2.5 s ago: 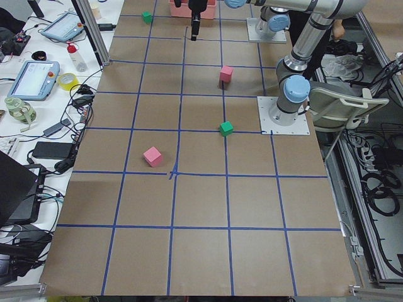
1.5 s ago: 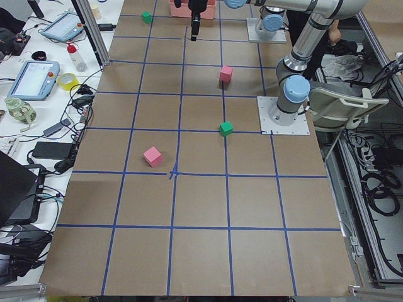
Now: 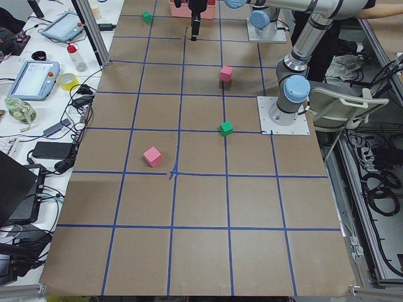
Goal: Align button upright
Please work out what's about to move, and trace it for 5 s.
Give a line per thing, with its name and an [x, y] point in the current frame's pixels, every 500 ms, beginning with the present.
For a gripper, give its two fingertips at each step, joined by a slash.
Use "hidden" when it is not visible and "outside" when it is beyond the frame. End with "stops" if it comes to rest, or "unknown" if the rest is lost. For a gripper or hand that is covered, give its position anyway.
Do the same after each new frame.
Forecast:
yellow-capped push button: hidden hidden hidden hidden hidden hidden hidden hidden hidden [184, 38] [189, 50]
robot's right gripper: [189, 3]/outside [189, 4]/outside [189, 7]/[190, 0] [190, 10]/[191, 3] [192, 10]/[192, 4] [193, 9]/[194, 5] [192, 6]/[193, 2] outside [181, 1]/outside [181, 26]/[180, 23] [187, 56]/[187, 52]

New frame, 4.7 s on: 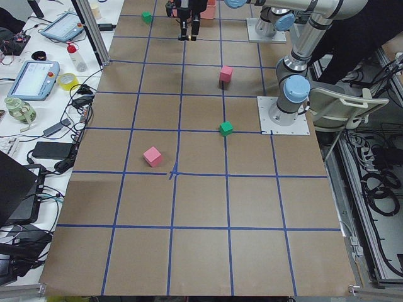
yellow-capped push button: [184, 38] [191, 56] [194, 64] stops
robot's left gripper: [194, 41]/[193, 29] [193, 41]/[193, 29] [193, 41]/[193, 29] [193, 41]/[193, 29] [192, 45]/[191, 32] [198, 54]/[197, 41] [206, 55]/[204, 44] [209, 59]/[206, 49] [206, 65]/[204, 55] [202, 71]/[201, 62] [201, 70]/[200, 62]
robot's right gripper: [184, 38]/[183, 35] [189, 62]/[189, 58] [195, 67]/[194, 63] [195, 67]/[195, 63] [196, 62]/[196, 53] [197, 38]/[196, 29] [192, 1]/outside outside outside stops

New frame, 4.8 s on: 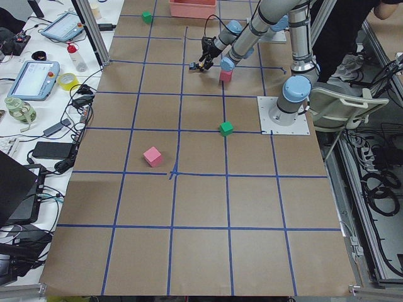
yellow-capped push button: [196, 66] [196, 66] [195, 66] [191, 65] [186, 64] [185, 63] [185, 62] hidden hidden hidden hidden
robot's left gripper: [201, 71]/[200, 62] [200, 69]/[200, 61] [201, 69]/[201, 65] [198, 65]/[198, 61] [191, 64]/[191, 59] [191, 65]/[190, 59] [194, 57]/[190, 52] [190, 54]/[185, 50] [189, 55]/[183, 52] [187, 55]/[180, 50] [183, 51]/[172, 43]

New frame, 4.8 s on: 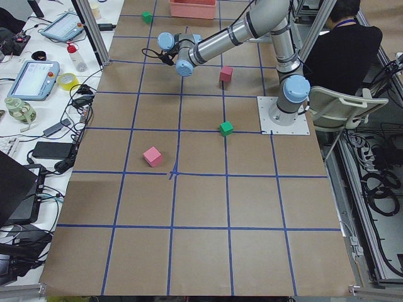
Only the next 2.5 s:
robot's left gripper: [185, 54]/[174, 47] [185, 34]/[174, 23] [193, 20]/[187, 5] [199, 28]/[201, 14] [195, 32]/[199, 22] [196, 31]/[197, 21]

